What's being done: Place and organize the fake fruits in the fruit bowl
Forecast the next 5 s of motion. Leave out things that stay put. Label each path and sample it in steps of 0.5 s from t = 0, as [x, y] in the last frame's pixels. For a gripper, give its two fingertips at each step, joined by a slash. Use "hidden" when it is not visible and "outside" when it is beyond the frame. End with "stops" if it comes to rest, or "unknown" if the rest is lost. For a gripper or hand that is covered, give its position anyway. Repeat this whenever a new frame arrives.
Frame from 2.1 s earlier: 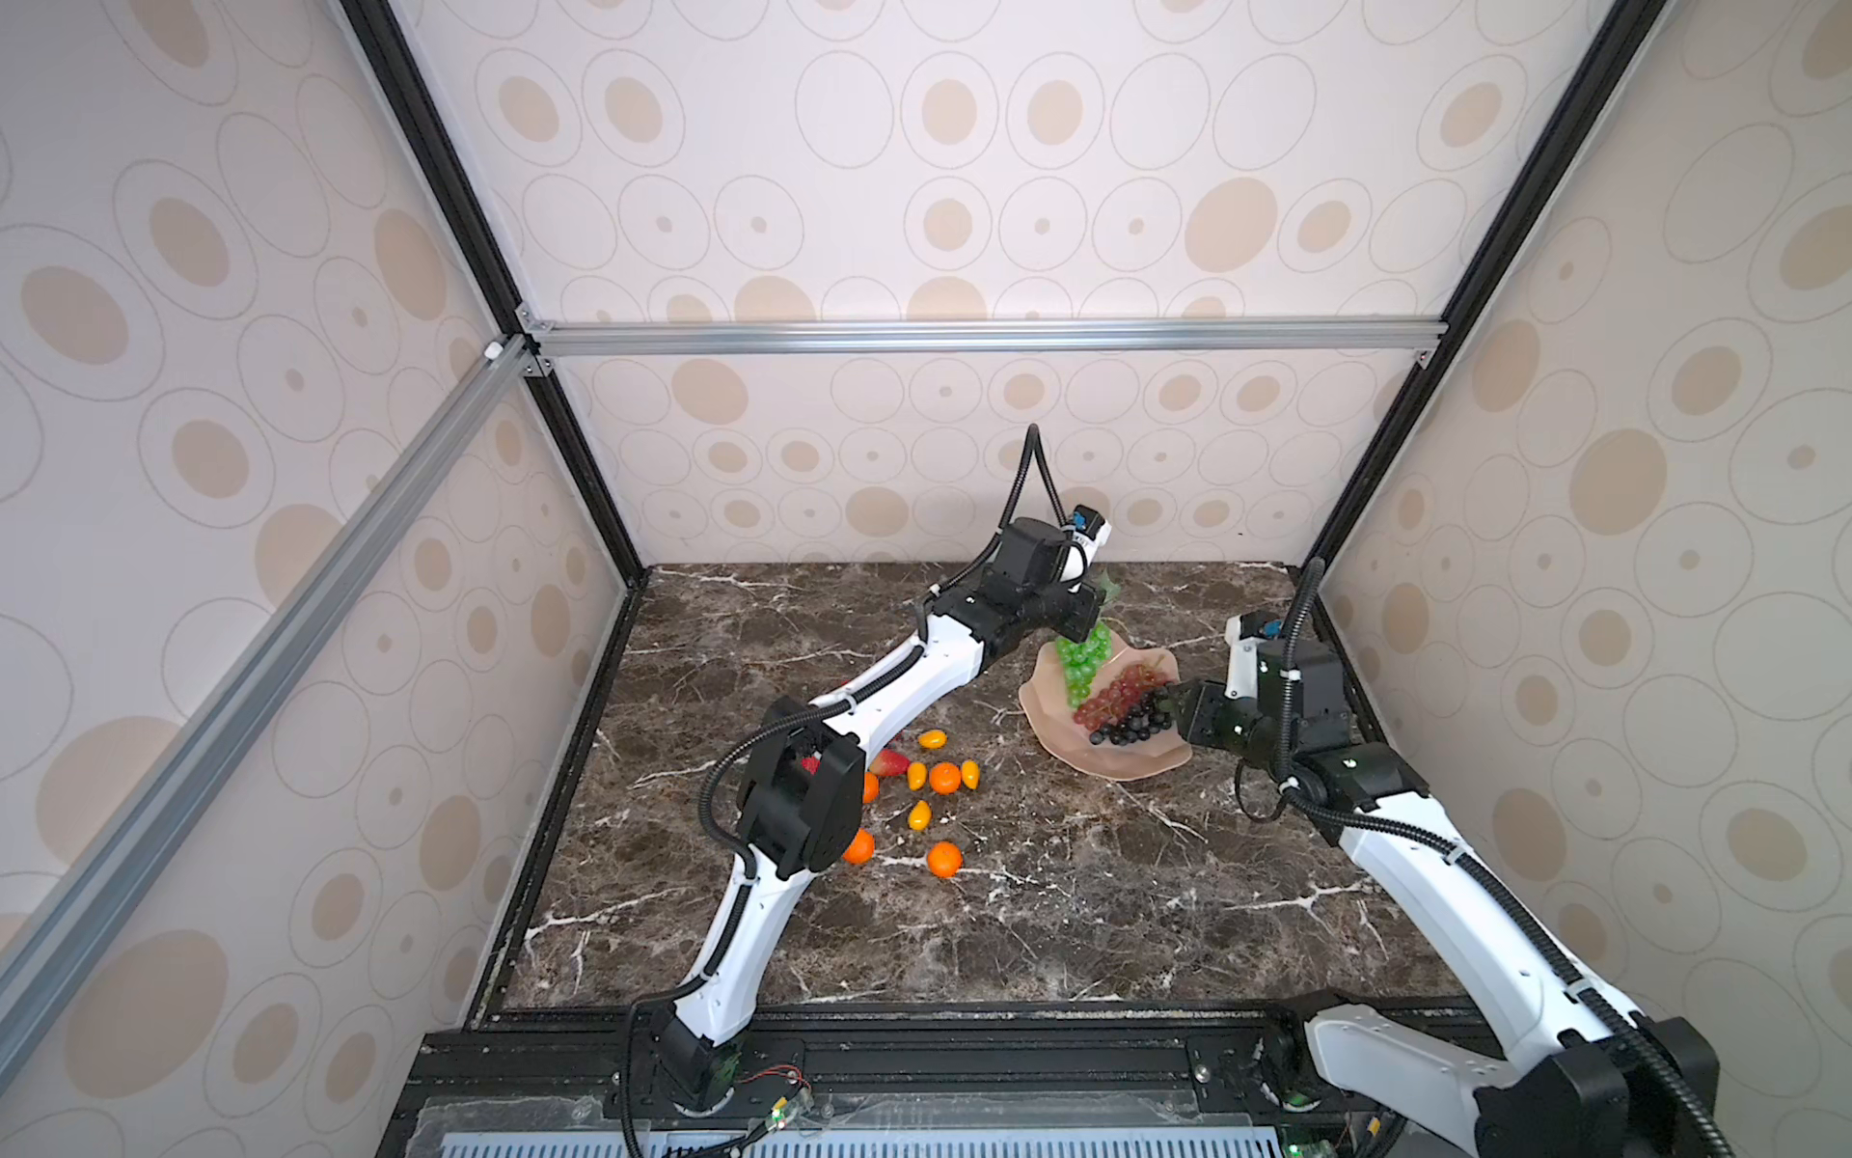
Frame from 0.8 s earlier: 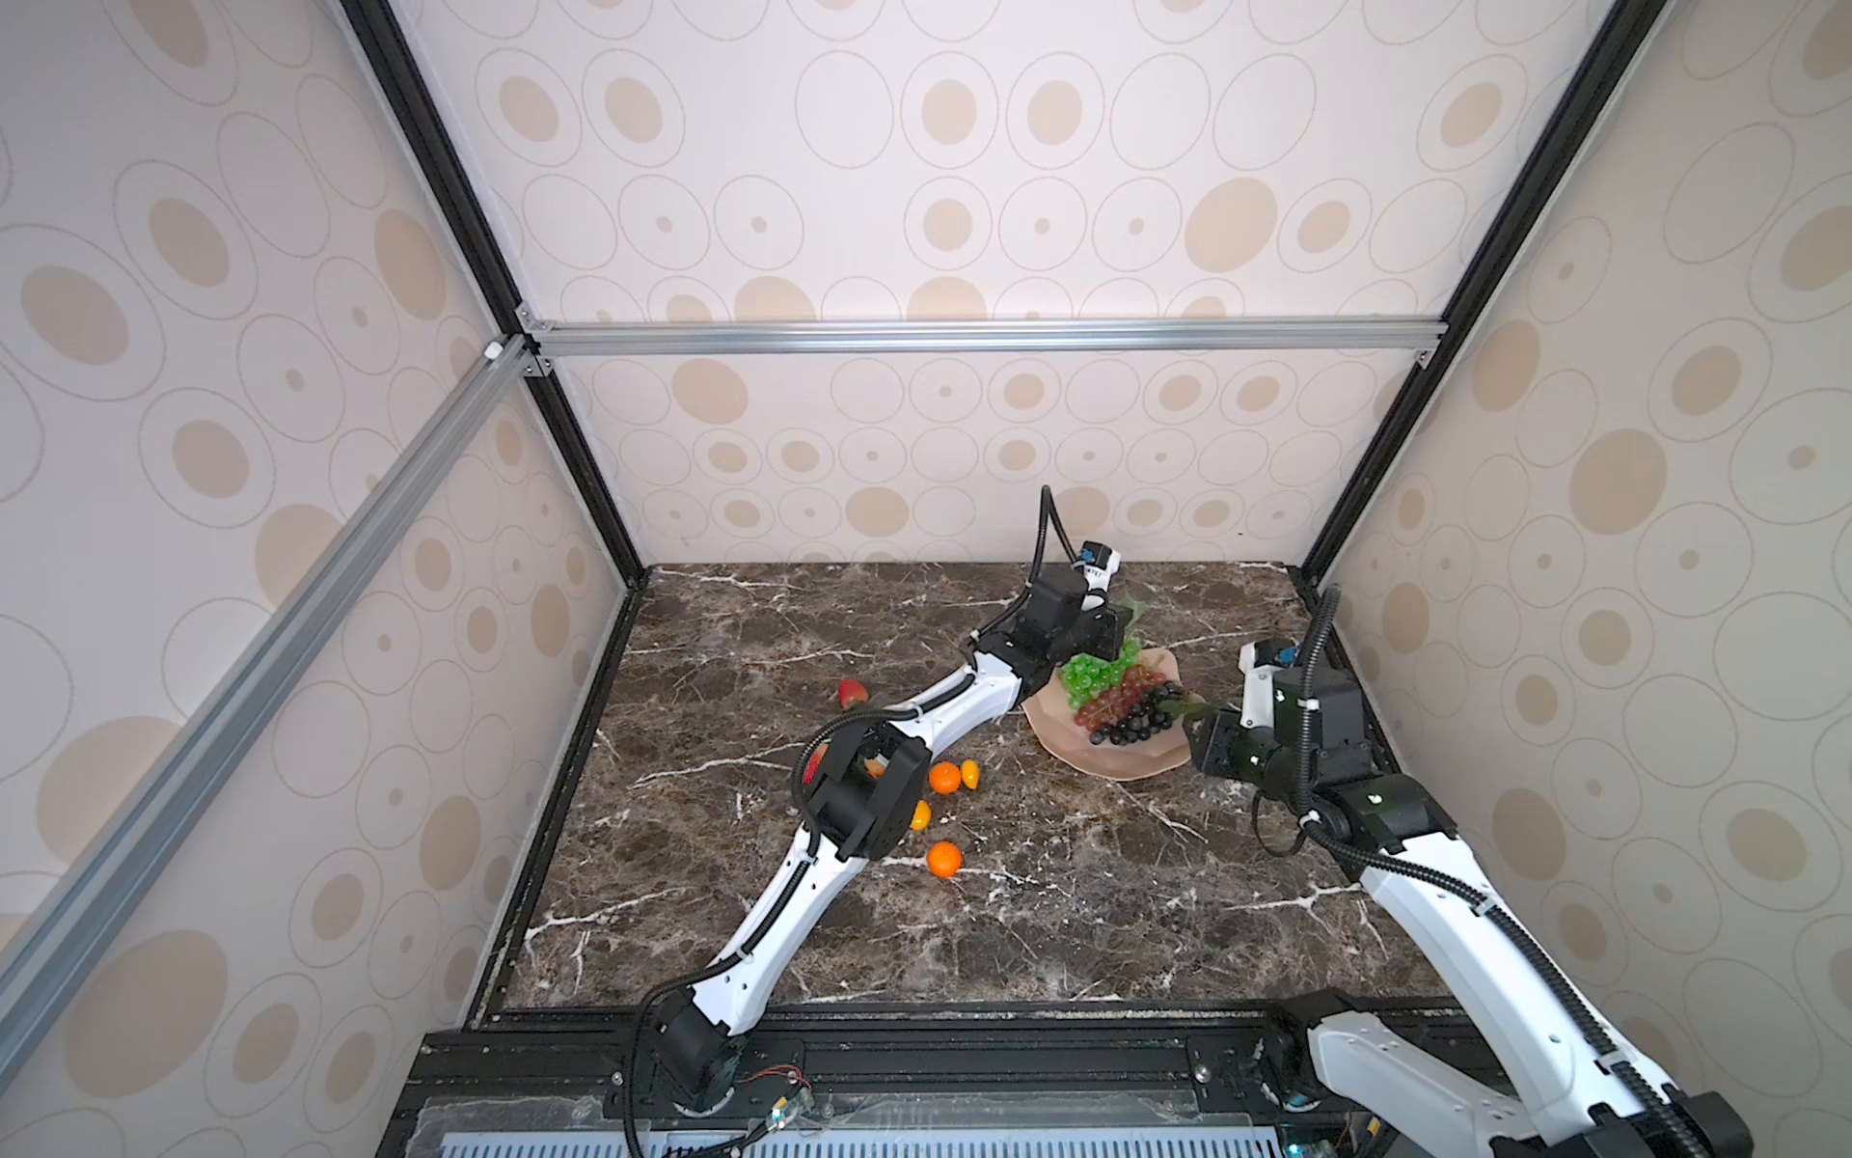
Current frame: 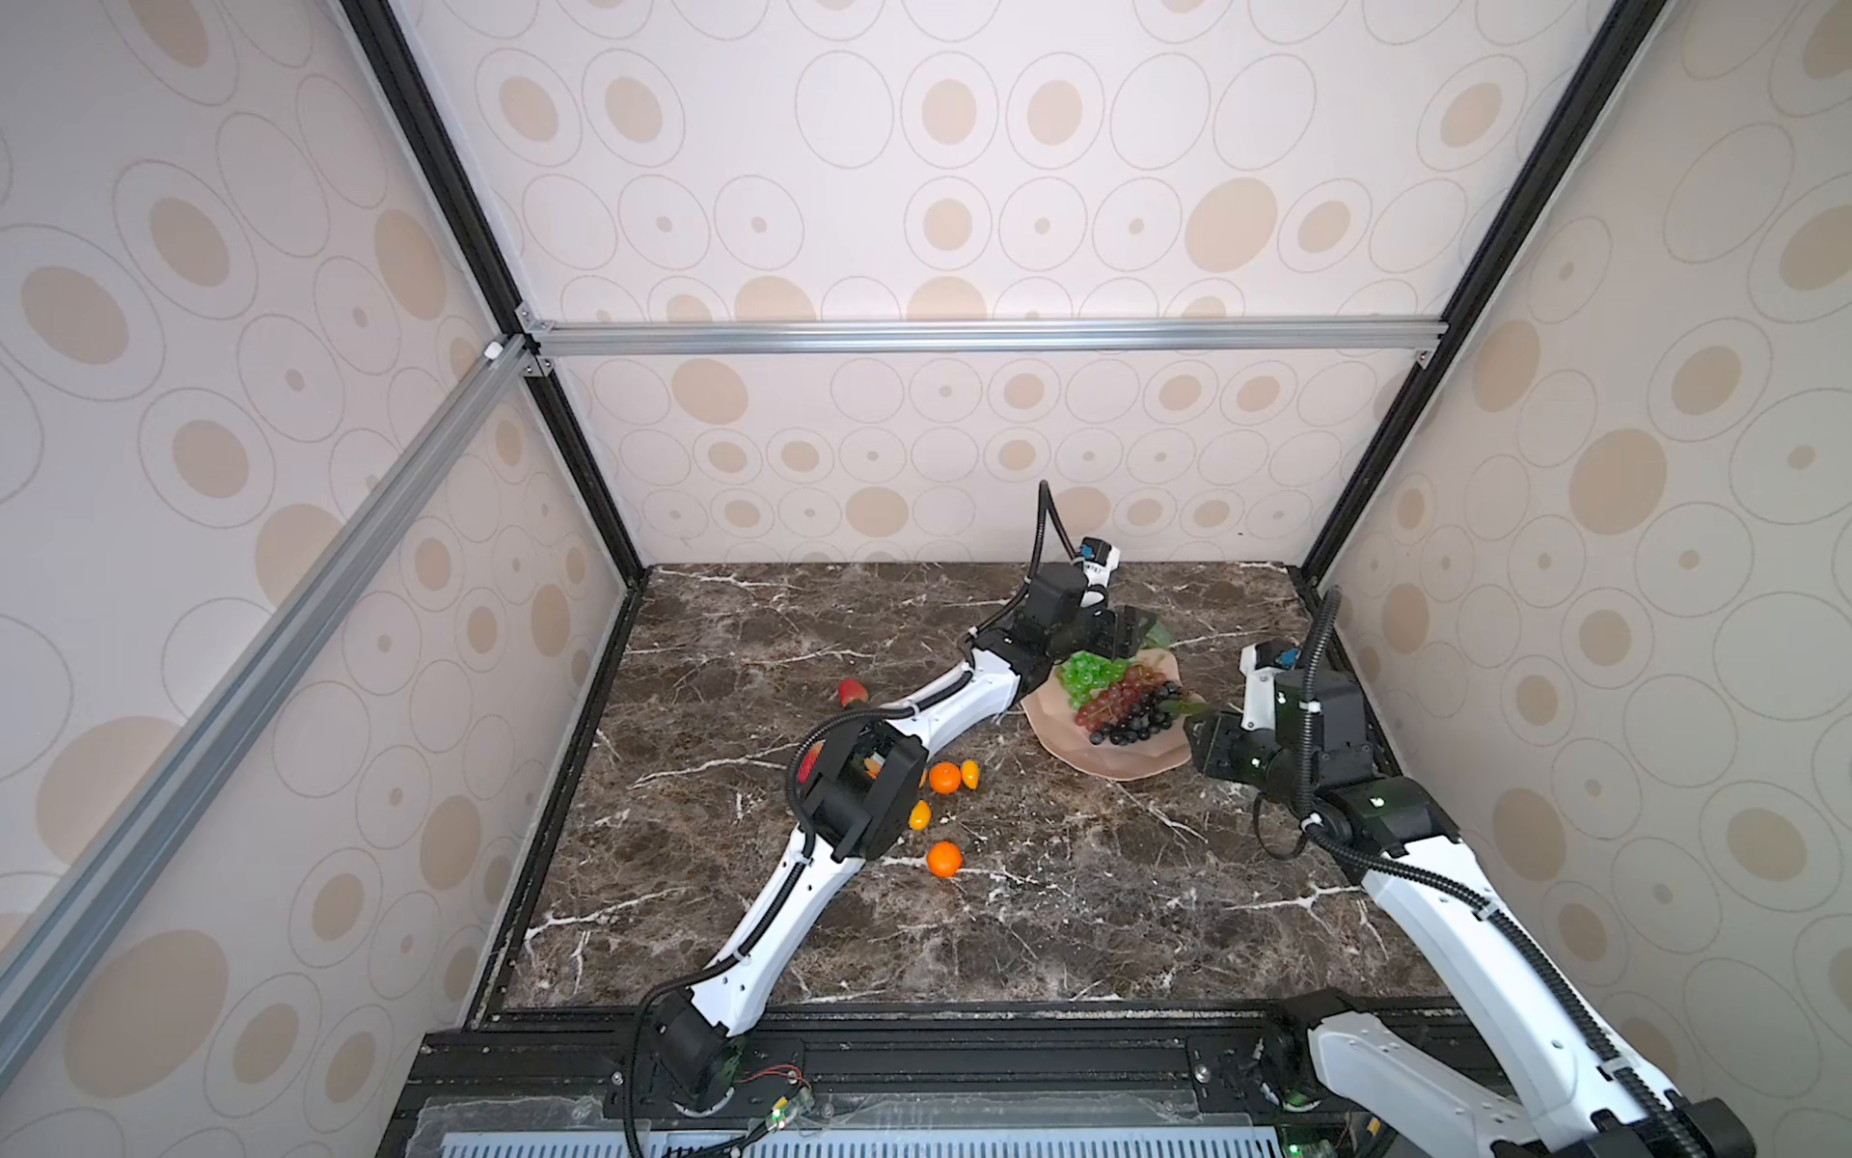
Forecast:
robot's left gripper: [1112, 602]/[1157, 615] [1041, 581]/[1107, 599] [914, 679]/[985, 687] [850, 761]/[921, 755] [812, 819]/[876, 798] [801, 828]/[864, 803] [801, 830]/[863, 804] [801, 829]/[863, 804] [807, 811]/[871, 794] [877, 776]/[941, 779] [947, 749]/[1010, 758]
robot's right gripper: [1187, 721]/[1212, 726] [1164, 729]/[1189, 733] [1061, 729]/[1085, 727] [992, 775]/[1016, 769] [936, 834]/[962, 819] [922, 860]/[951, 840] [926, 868]/[954, 848] [928, 868]/[953, 850] [934, 856]/[958, 839] [986, 785]/[1012, 775] [1061, 733]/[1088, 731]

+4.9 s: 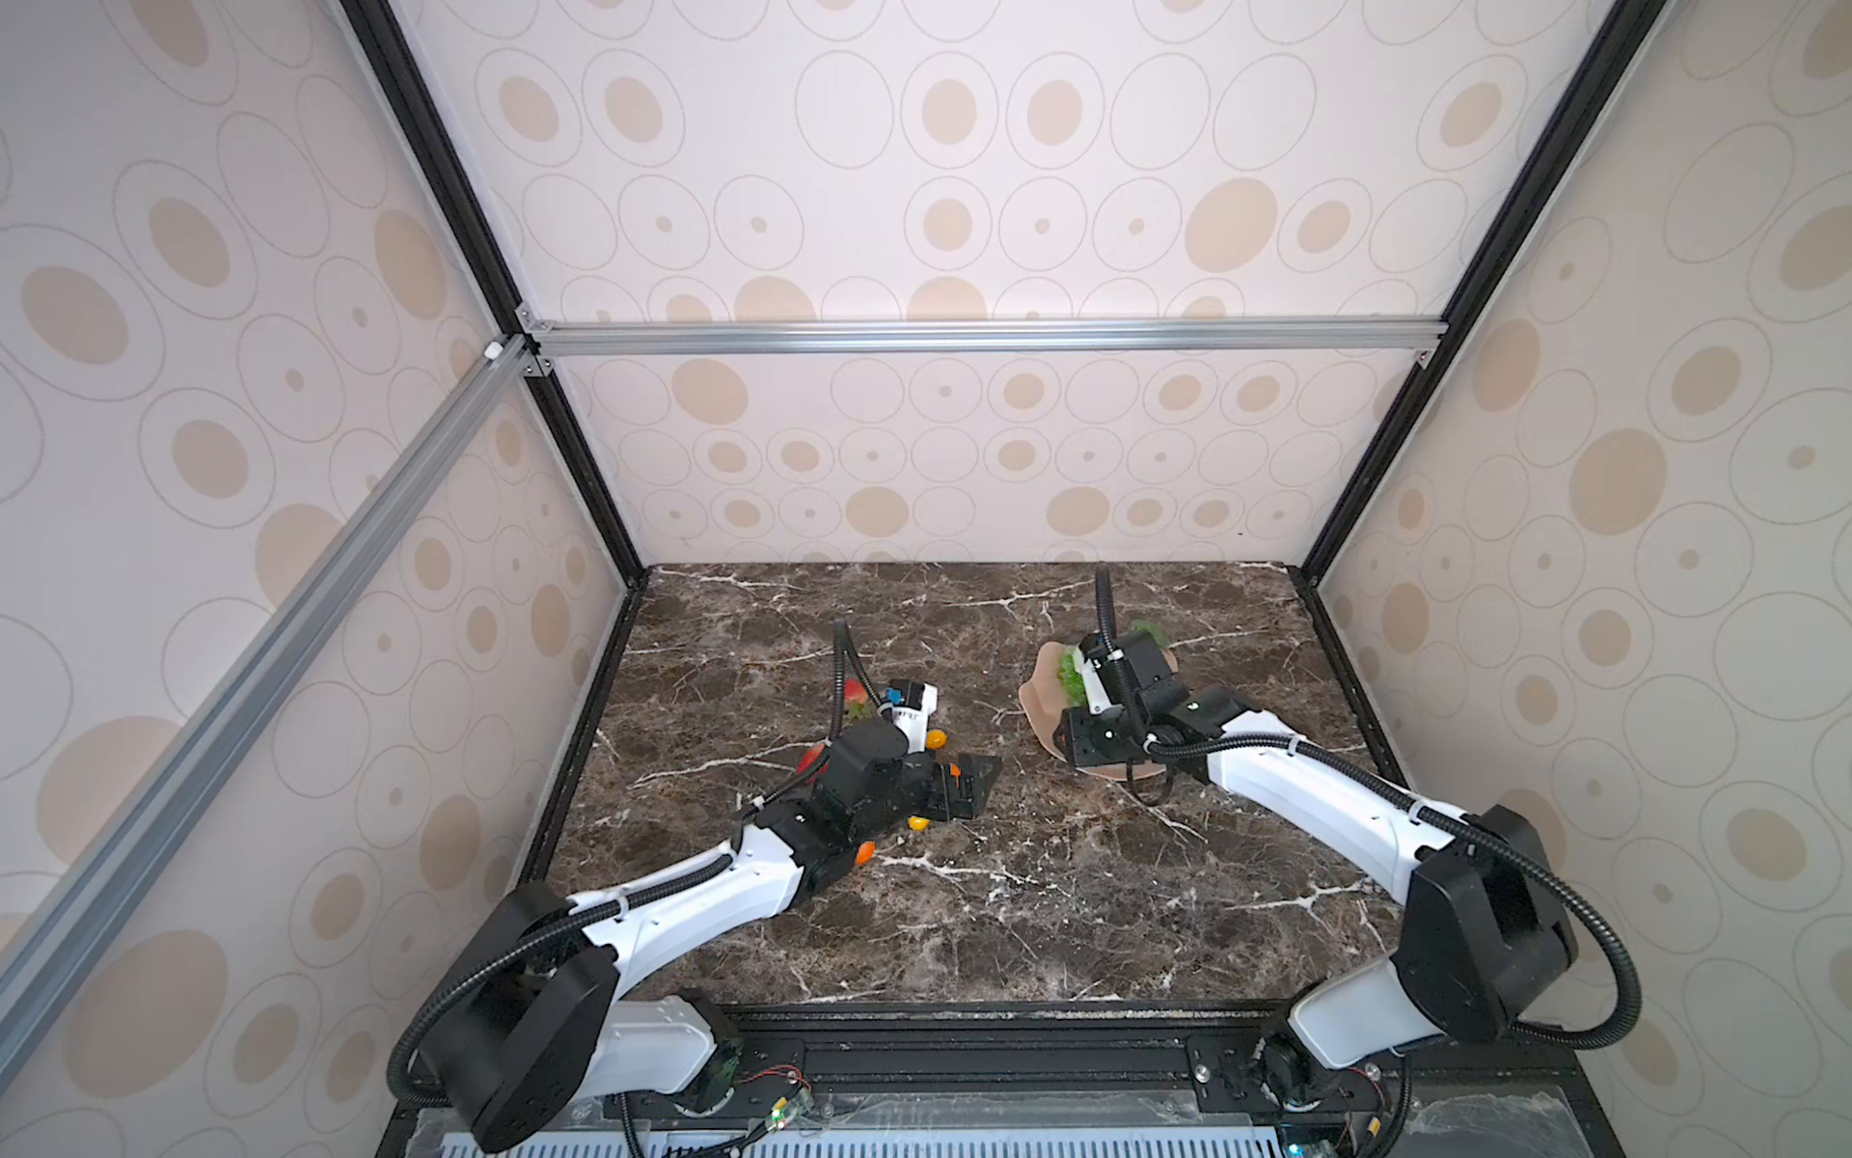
robot's left gripper: [936, 755]/[999, 764] [979, 718]/[1041, 724] [976, 718]/[1038, 722] [973, 721]/[1034, 724] [972, 721]/[1034, 723] [942, 722]/[1008, 721] [853, 747]/[920, 731] [826, 776]/[889, 759] stops
robot's right gripper: [1054, 738]/[1082, 736] [1063, 705]/[1090, 707] [1053, 697]/[1078, 699] [1051, 702]/[1078, 704] [1049, 702]/[1084, 703] [1058, 687]/[1095, 688] [981, 728]/[1012, 715] [931, 766]/[954, 744] [925, 778]/[948, 753] stops

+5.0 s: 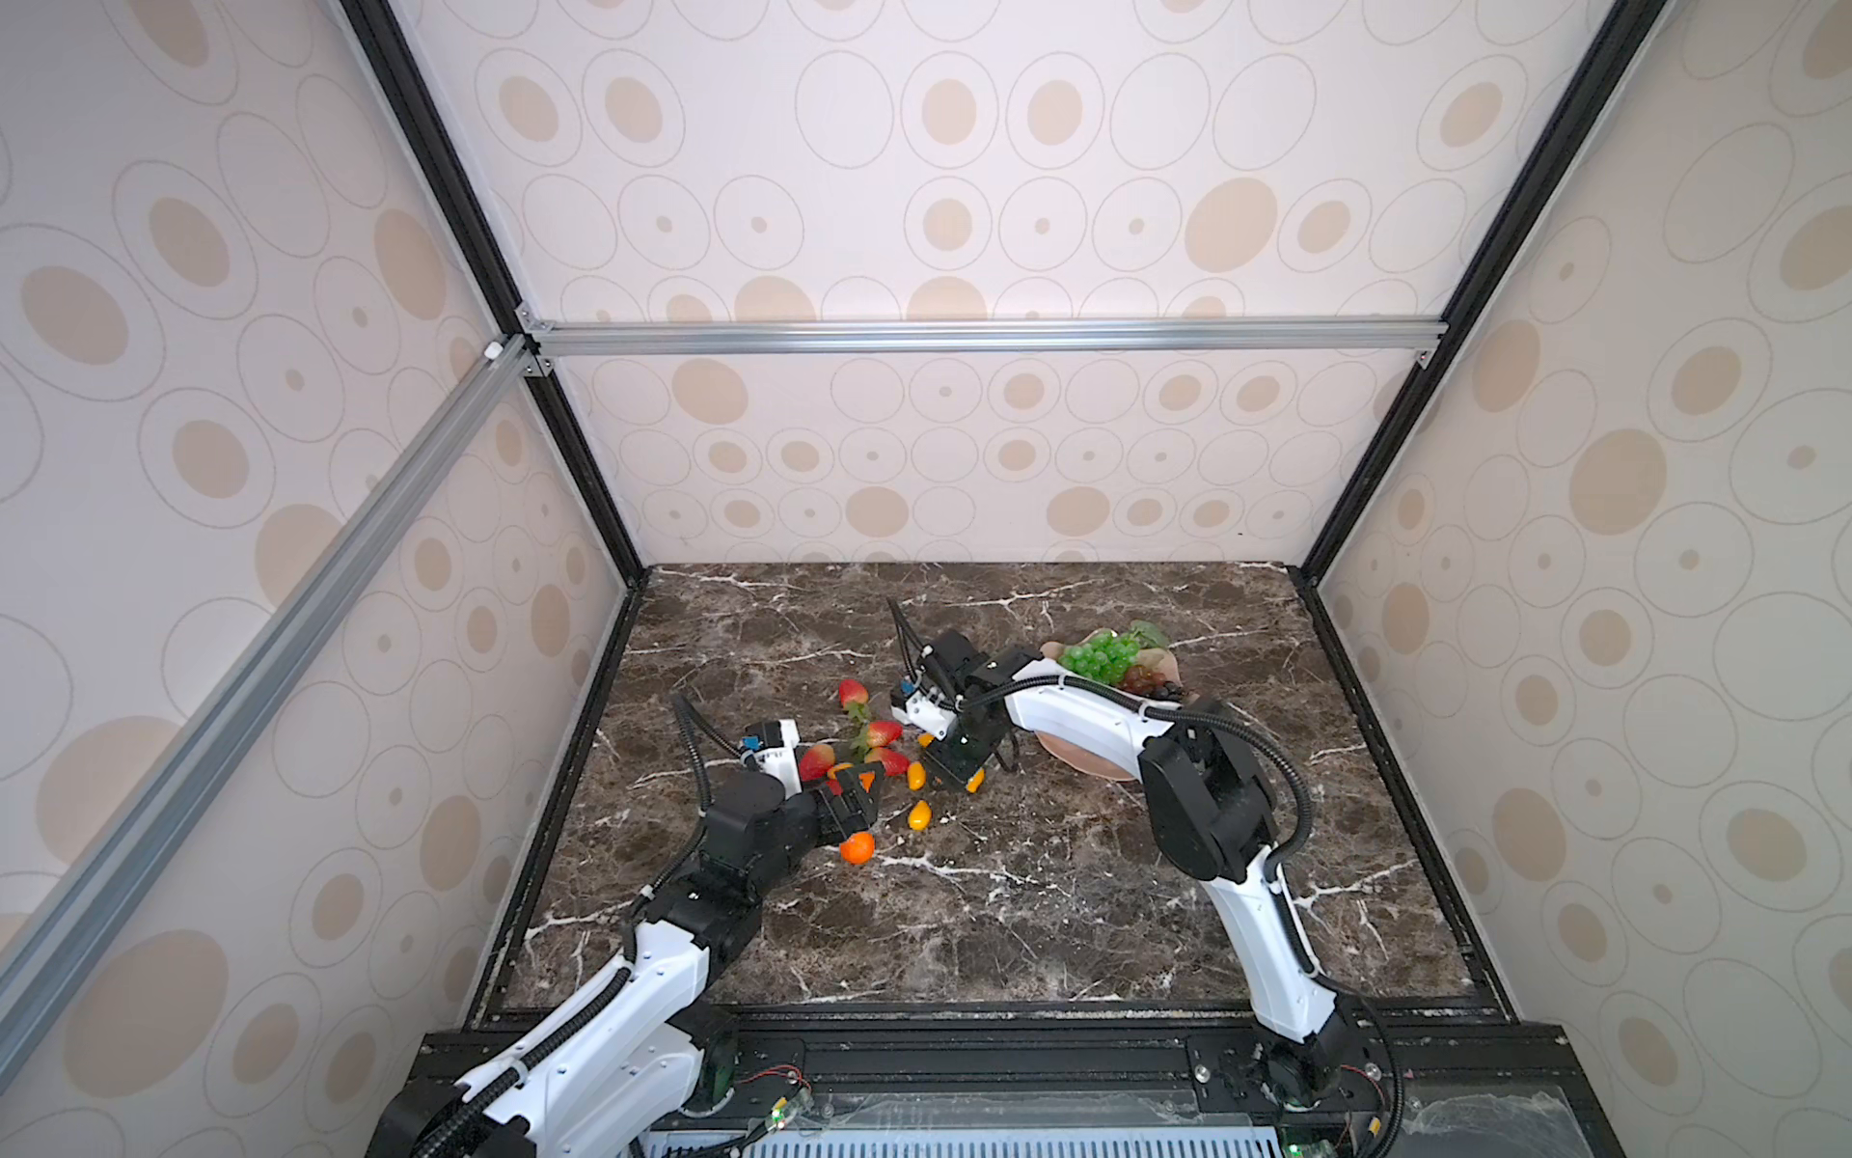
robot's left gripper: [822, 782]/[878, 766] [821, 782]/[878, 766] [836, 748]/[896, 743] [923, 732]/[985, 742] [968, 718]/[1029, 727] [973, 723]/[1033, 732] [973, 724]/[1033, 732] [973, 724]/[1033, 732] [955, 709]/[1017, 715] [869, 724]/[932, 721] [783, 747]/[847, 728]
robot's right gripper: [928, 785]/[948, 762] [929, 783]/[947, 763] [941, 758]/[959, 741] [1017, 730]/[1039, 721] [1054, 697]/[1079, 692] [1059, 724]/[1084, 720] [1059, 731]/[1085, 727] [1054, 731]/[1086, 726] [1060, 711]/[1097, 706] [980, 718]/[1014, 706] [899, 783]/[930, 765]

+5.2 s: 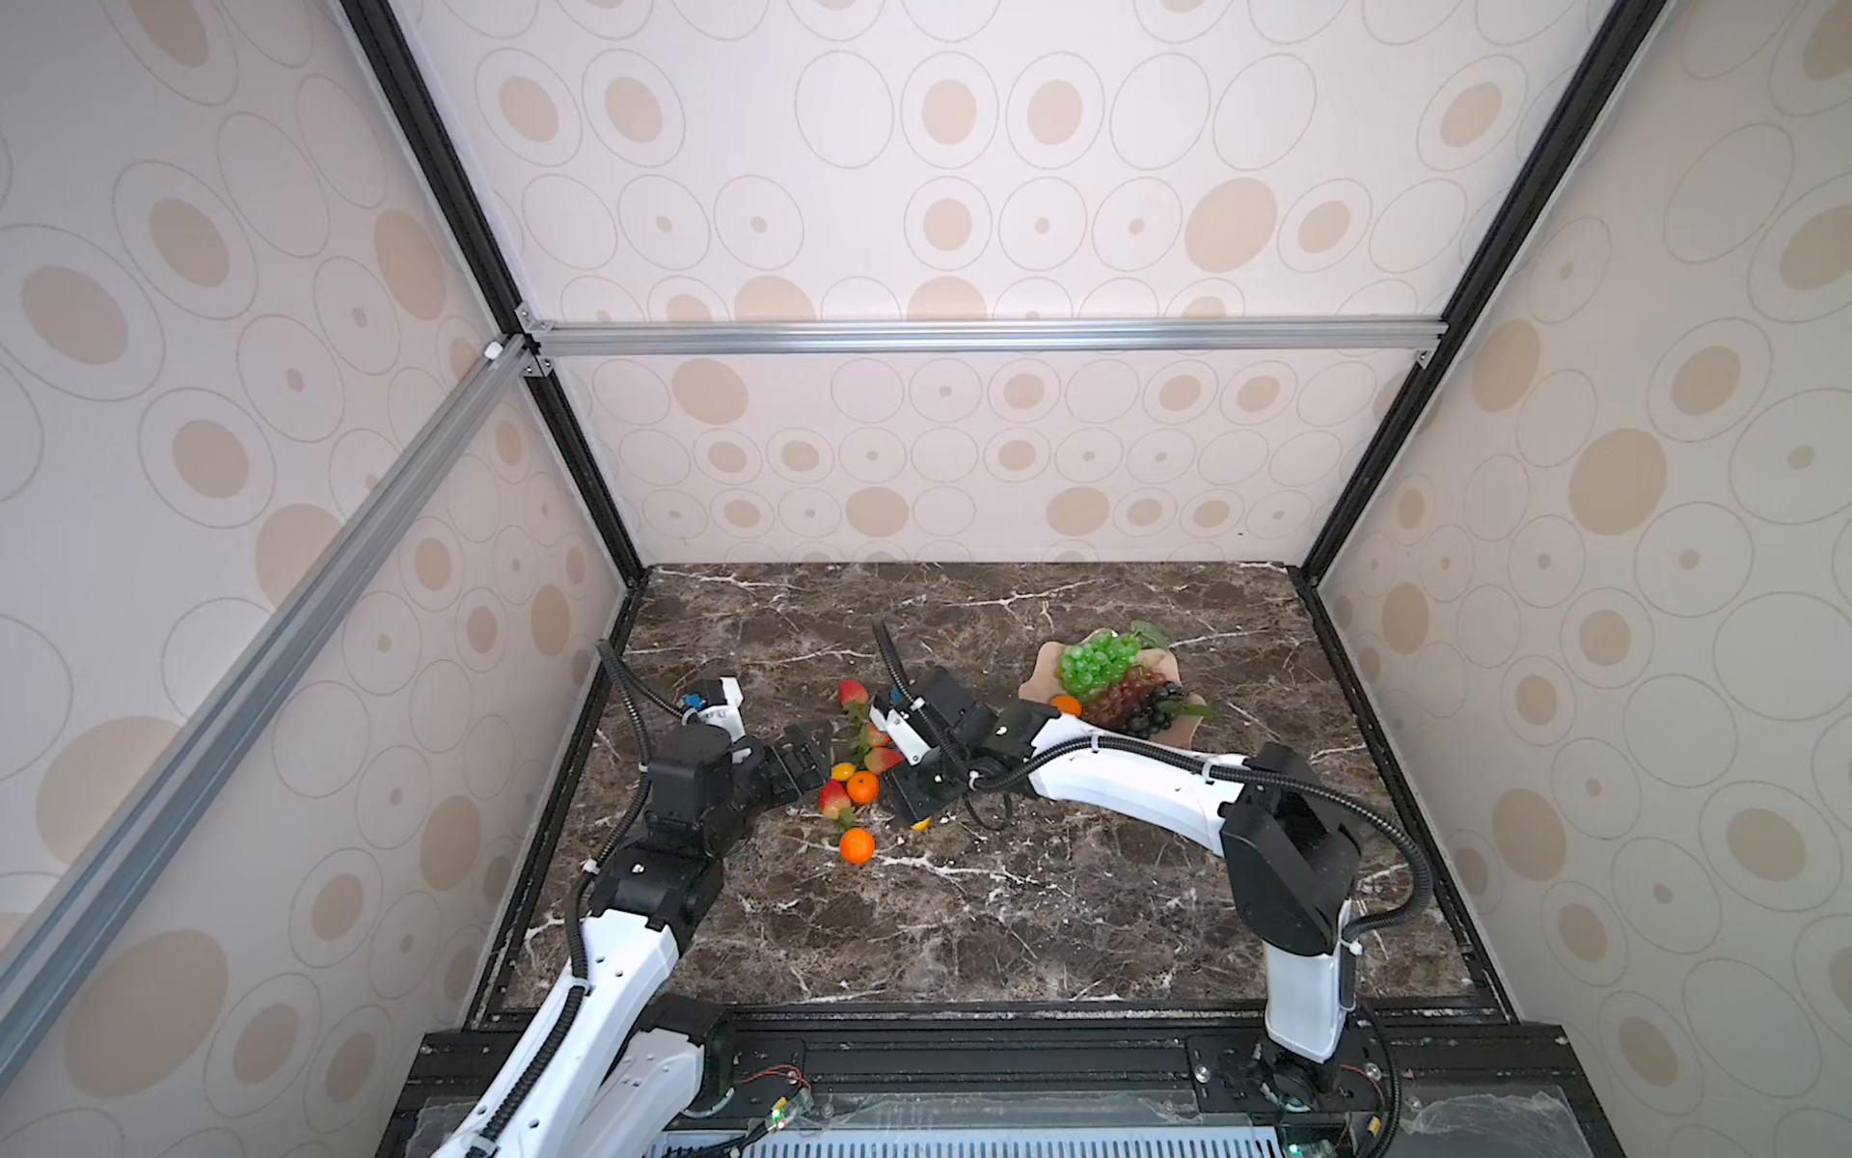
robot's left gripper: [763, 749]/[826, 724] [731, 772]/[786, 735] [731, 783]/[784, 745] [734, 781]/[785, 744] [733, 780]/[785, 743] [738, 775]/[789, 739] [801, 755]/[857, 735] [869, 733]/[927, 725] [952, 724]/[1011, 727] stops
robot's right gripper: [878, 803]/[909, 784] [833, 837]/[866, 812] [832, 846]/[865, 820] [832, 857]/[863, 832] [836, 858]/[858, 838] [848, 839]/[870, 822] [902, 790]/[926, 778] [967, 748]/[991, 741] [1032, 716]/[1056, 714] stops

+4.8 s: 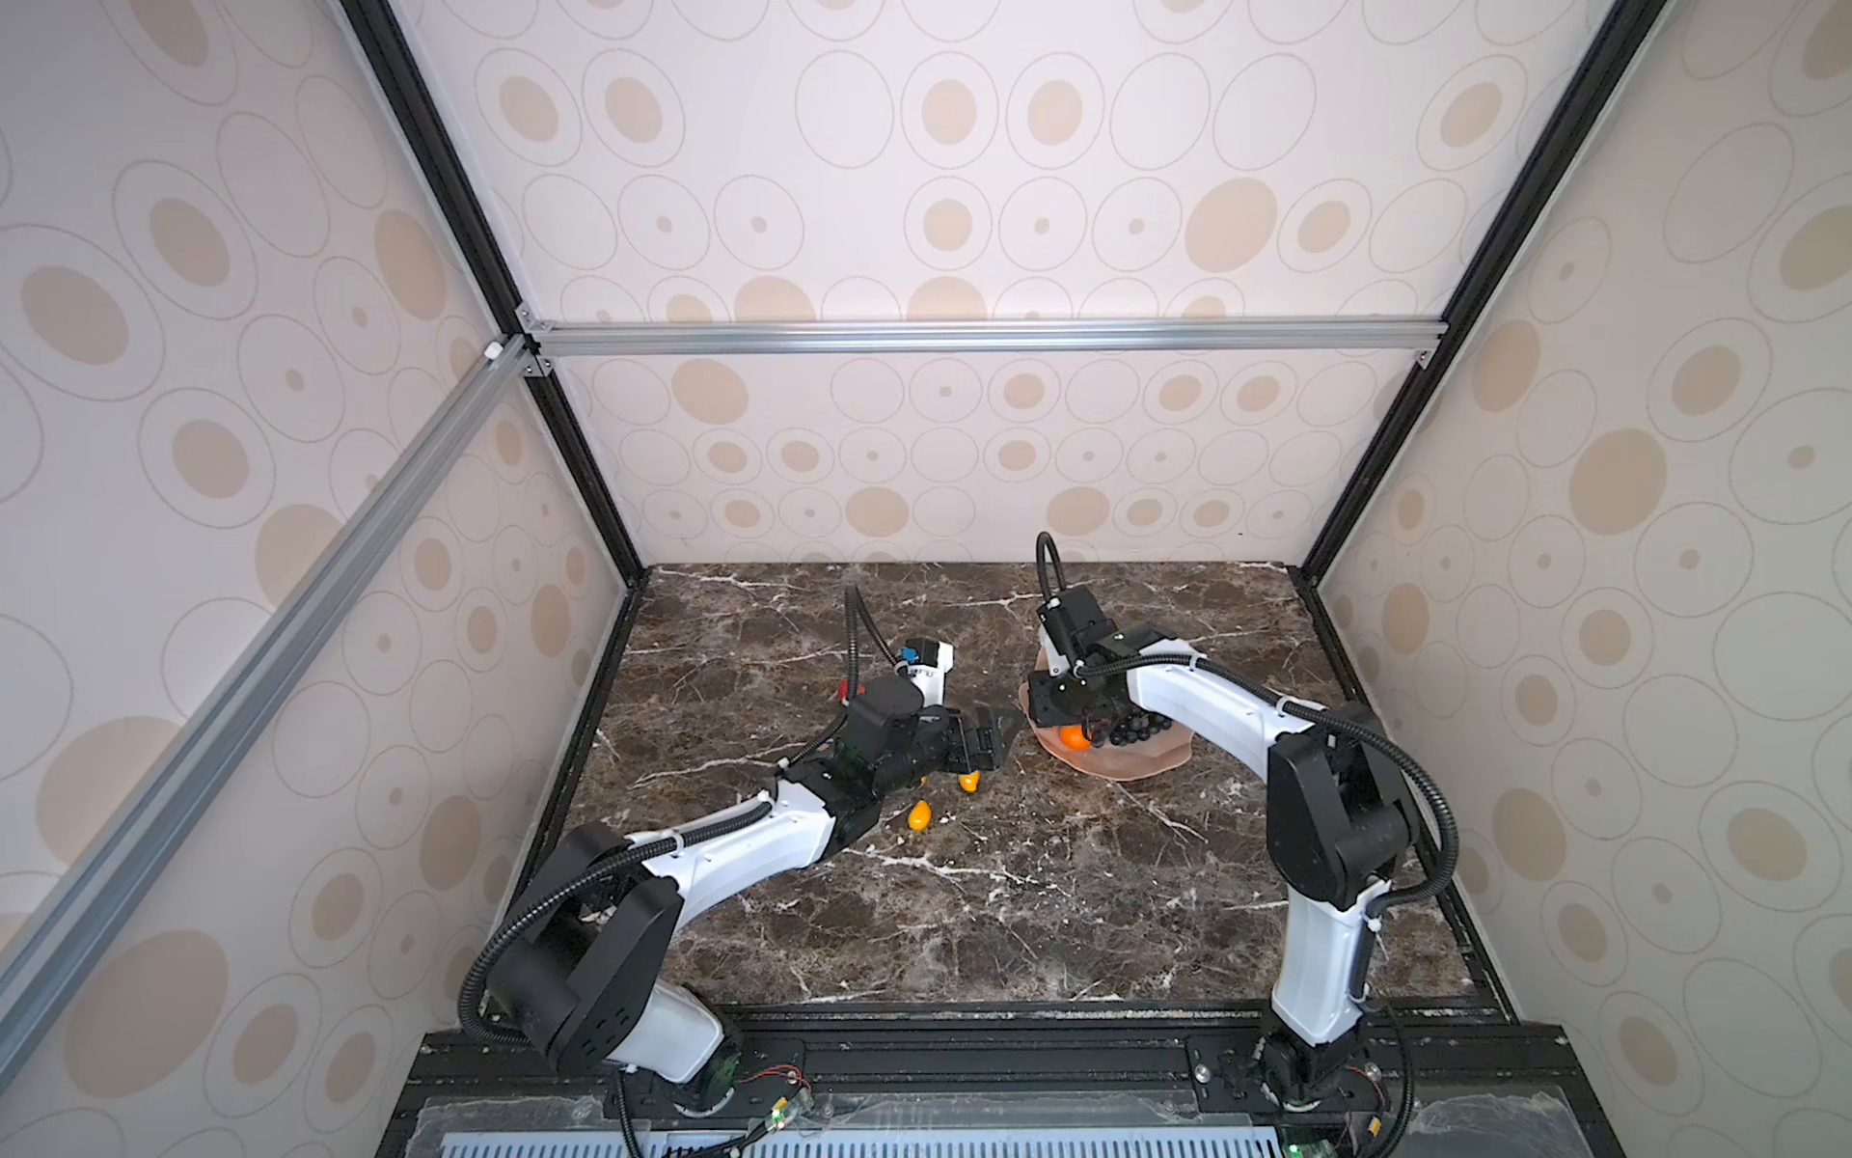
robot's left gripper: [964, 716]/[1023, 718] [964, 716]/[1023, 718] [964, 716]/[1023, 718] [946, 707]/[1005, 707] [822, 724]/[883, 710] [766, 761]/[824, 736] stops
robot's right gripper: [1032, 710]/[1056, 709] [1031, 716]/[1060, 714] [1030, 717]/[1064, 715] [1035, 700]/[1072, 696] [936, 733]/[969, 721] [860, 774]/[892, 759] [840, 787]/[870, 772] stops

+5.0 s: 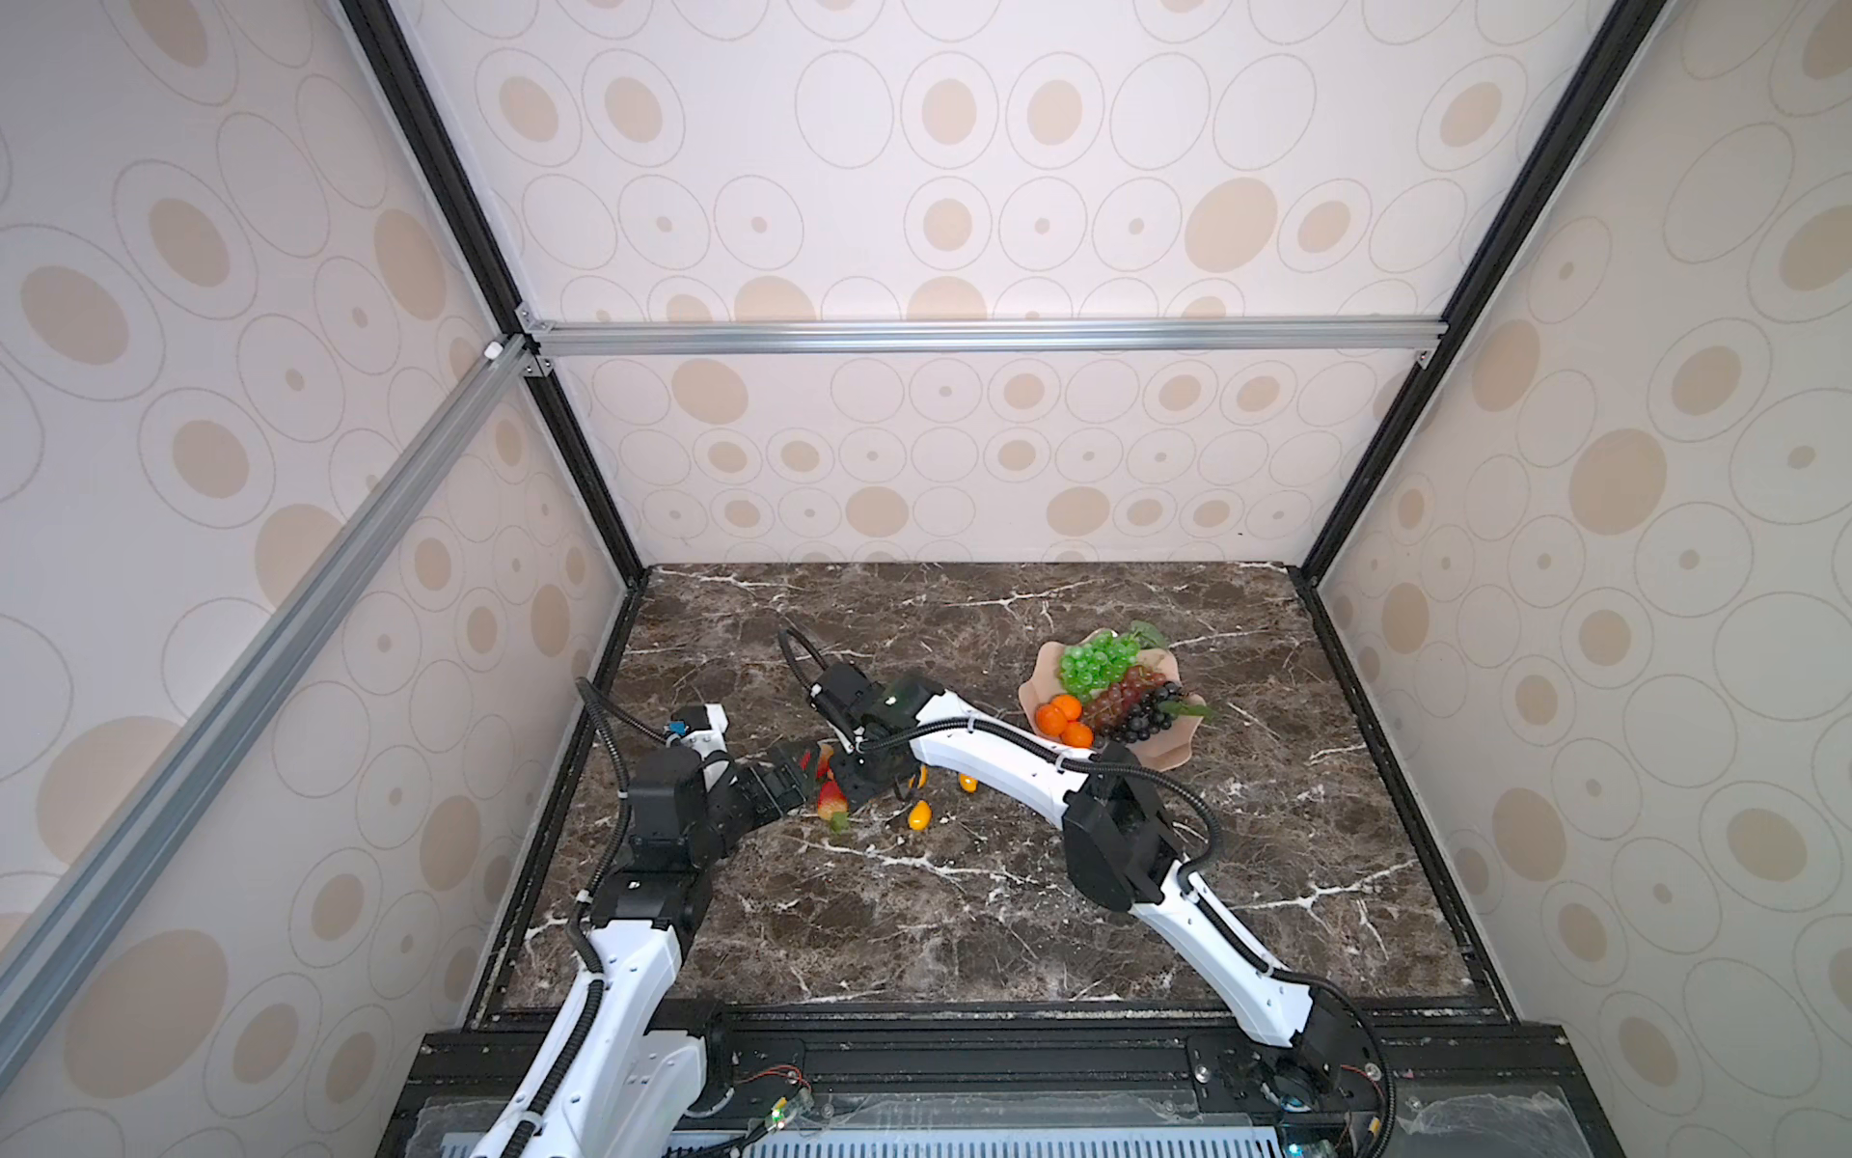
robot's left gripper: [761, 773]/[814, 746] [760, 776]/[814, 749] [786, 754]/[836, 737] [853, 735]/[902, 729] [919, 714]/[970, 714] [945, 702]/[997, 703] [948, 702]/[1000, 703] [948, 701]/[1000, 701] [949, 699]/[1001, 700] [938, 695]/[993, 697] [894, 709]/[956, 707]
robot's right gripper: [843, 793]/[870, 779] [845, 791]/[871, 777] [878, 756]/[906, 745] [959, 737]/[988, 730] [1028, 698]/[1058, 696] [1033, 682]/[1061, 681] [1033, 674]/[1061, 674] [1033, 684]/[1062, 683] [1031, 685]/[1065, 685] [1040, 670]/[1078, 669] [1014, 701]/[1051, 695]

